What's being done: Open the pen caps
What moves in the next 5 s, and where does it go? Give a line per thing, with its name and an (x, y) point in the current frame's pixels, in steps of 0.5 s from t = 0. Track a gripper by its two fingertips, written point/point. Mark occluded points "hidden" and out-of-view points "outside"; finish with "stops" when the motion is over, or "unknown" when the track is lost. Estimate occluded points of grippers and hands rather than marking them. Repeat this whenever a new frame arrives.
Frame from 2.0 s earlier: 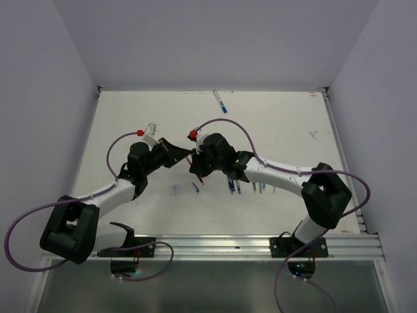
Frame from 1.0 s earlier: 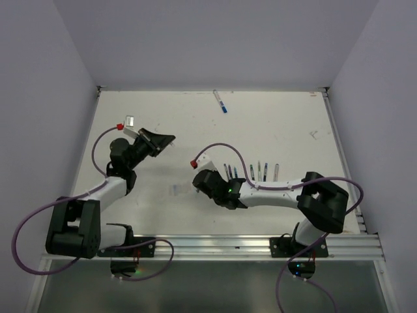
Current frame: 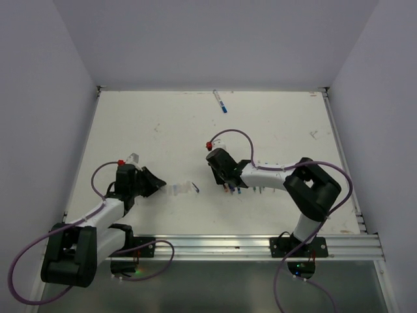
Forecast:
white marker with blue label: (220, 101) (220, 101) (220, 101) (220, 101) (220, 101) (220, 101) (217, 102) (216, 117) (192, 143) (192, 159) (191, 160)
blue marker cap: (224, 110) (224, 110) (224, 110) hidden hidden hidden hidden hidden (201, 152) (201, 170) (200, 171)
robot's left gripper: (162, 184)/(165, 183) (161, 186)/(167, 182) (157, 180)/(164, 176) (158, 176)/(165, 172) (162, 174)/(169, 170) (163, 171)/(169, 168) (164, 172)/(170, 168) (165, 169)/(171, 165) (180, 154)/(185, 150) (183, 154)/(187, 151) (183, 156)/(188, 152)
robot's right gripper: (219, 176)/(220, 175) (214, 174)/(221, 171) (213, 148)/(223, 145) (216, 110)/(230, 106) (218, 111)/(233, 105) (218, 112)/(228, 108) (221, 111)/(223, 110) (224, 126)/(226, 125) (203, 157)/(205, 155) (202, 171)/(205, 169) (202, 173)/(205, 171)

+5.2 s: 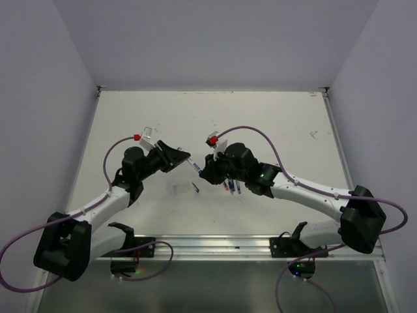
white marker with blue label: (190, 161) (188, 164) (182, 165) (169, 150) (164, 143) (162, 149) (163, 153) (191, 171) (213, 184) (221, 186) (216, 186)
blue marker cap: (200, 172) (196, 176) hidden hidden hidden hidden hidden (196, 190) stops
robot's left gripper: (186, 157)/(189, 154) (188, 157)/(189, 157) (181, 158)/(181, 158) (166, 141)/(166, 140) (162, 136)/(162, 135) (158, 140)/(159, 139) (161, 144)/(162, 144) (191, 164)/(192, 164) (214, 176)/(215, 175) (219, 177)/(222, 174) (216, 172)/(229, 166)
robot's right gripper: (200, 174)/(203, 172) (196, 181)/(198, 178) (190, 181)/(194, 179) (200, 197)/(203, 195) (204, 188)/(207, 187) (196, 189)/(199, 187) (191, 190)/(200, 185) (212, 168)/(231, 163) (237, 177)/(261, 174) (239, 181)/(263, 177) (245, 184)/(270, 182)

